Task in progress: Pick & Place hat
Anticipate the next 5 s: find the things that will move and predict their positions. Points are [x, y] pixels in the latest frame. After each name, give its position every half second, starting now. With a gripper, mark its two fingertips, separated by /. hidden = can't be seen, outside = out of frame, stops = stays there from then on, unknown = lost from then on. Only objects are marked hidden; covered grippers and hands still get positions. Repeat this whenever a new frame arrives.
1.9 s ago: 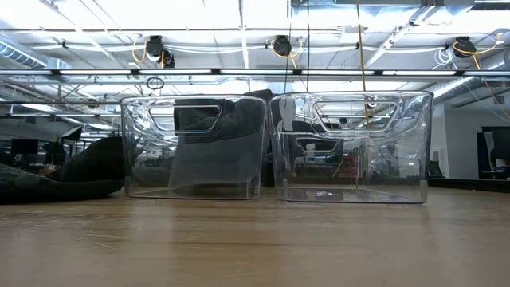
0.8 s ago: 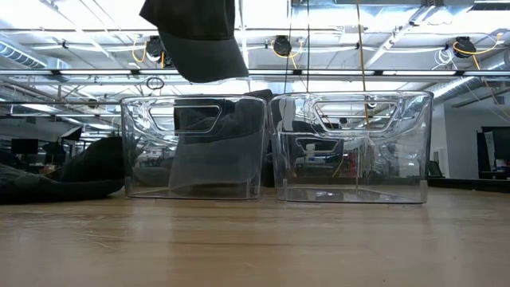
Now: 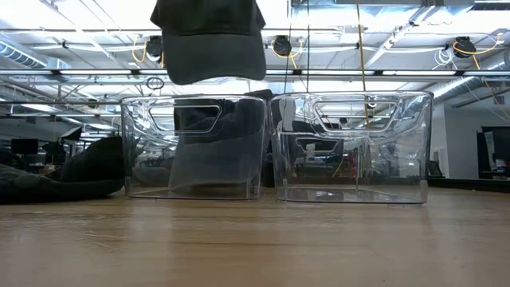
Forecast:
gray baseball cap: [210, 24] [216, 54] [213, 96] [211, 126] [210, 132] stops
robot's left gripper: outside outside [224, 27]/[222, 28] [226, 77]/[220, 81] [235, 61]/[225, 68] [215, 22]/[212, 15] [180, 5]/outside [140, 15]/outside [101, 5]/outside [70, 29]/[74, 14] [54, 65]/[48, 33]

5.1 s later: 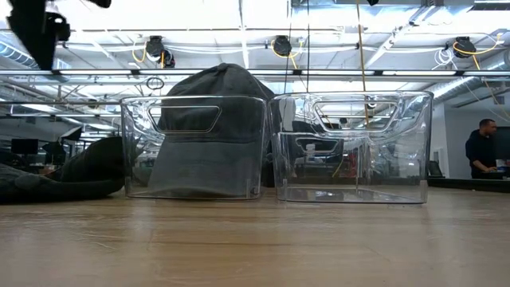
black baseball cap: [57, 174] [57, 174] [57, 174] [57, 173] [51, 166] [38, 135] [48, 62] [62, 14] hidden hidden hidden
robot's left gripper: [49, 71]/[40, 38] [41, 112]/[21, 96] [54, 153]/[38, 157] [23, 206]/[7, 229] [10, 217]/[8, 218] outside outside outside outside outside outside

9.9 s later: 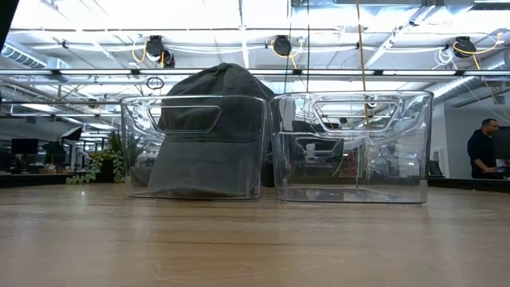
black baseball cap: hidden hidden hidden hidden hidden hidden hidden hidden [324, 22] [321, 50] [320, 88]
robot's right gripper: outside outside outside outside outside outside outside outside outside [318, 8]/[318, 9] [314, 40]/[314, 41]

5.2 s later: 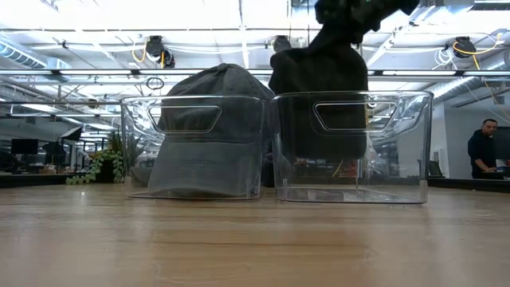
black baseball cap: [320, 102] [325, 131] [326, 134] [326, 134] [326, 140] [328, 146] [332, 147] stops
robot's left gripper: outside outside outside outside outside outside outside outside outside [190, 24]/[204, 10] [172, 46]/[191, 33]
robot's right gripper: [312, 50]/[312, 51] [320, 81]/[320, 81] [315, 64]/[317, 74] [332, 46]/[331, 54] [315, 77]/[315, 77] [321, 128]/[321, 128] [331, 137]/[331, 137] [322, 76]/[322, 78] [319, 14]/[322, 26] outside/[322, 6] outside

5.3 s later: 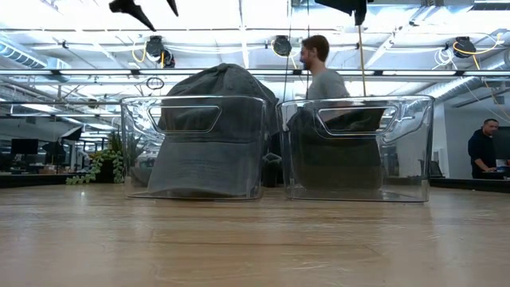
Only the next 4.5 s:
robot's left gripper: [154, 33]/[177, 19] [137, 52]/[161, 31] [113, 97]/[143, 76] [109, 147]/[140, 125] [109, 167]/[139, 144] [115, 177]/[139, 151] [128, 183]/[151, 156] [135, 183]/[151, 164] [159, 148]/[159, 147] [175, 105]/[175, 105]

